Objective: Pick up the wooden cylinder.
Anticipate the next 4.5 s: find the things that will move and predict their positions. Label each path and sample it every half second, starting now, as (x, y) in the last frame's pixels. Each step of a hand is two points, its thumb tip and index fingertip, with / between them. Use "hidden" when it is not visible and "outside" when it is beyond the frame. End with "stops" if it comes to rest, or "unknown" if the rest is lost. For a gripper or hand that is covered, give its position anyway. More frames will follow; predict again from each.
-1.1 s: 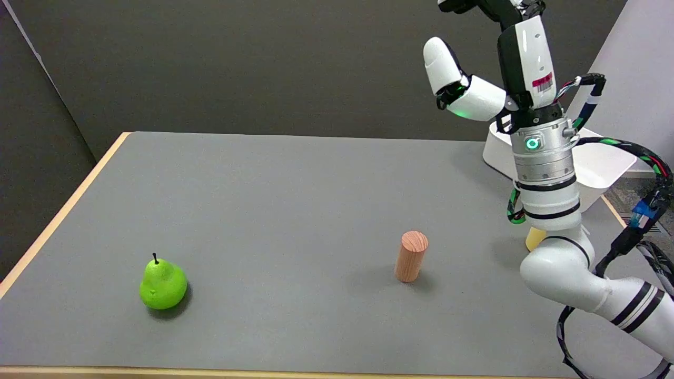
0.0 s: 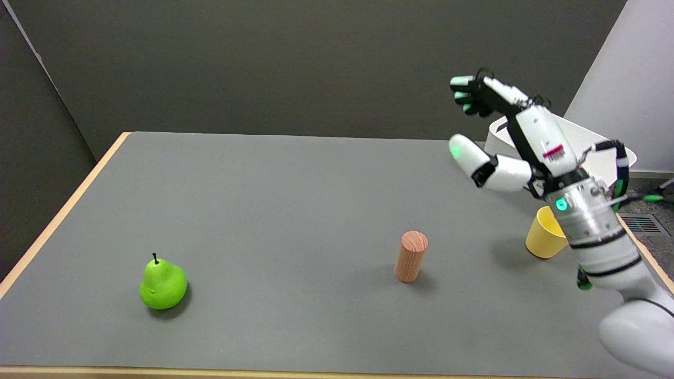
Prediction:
white five-fingered robot hand: (454, 139)/(452, 81) (445, 180)/(440, 117) (436, 220)/(429, 153) (427, 261)/(417, 189) (421, 261)/(415, 195) (415, 260)/(414, 200) (410, 260)/(412, 205) (405, 265)/(410, 215) (400, 269)/(407, 225) (396, 273)/(405, 233)

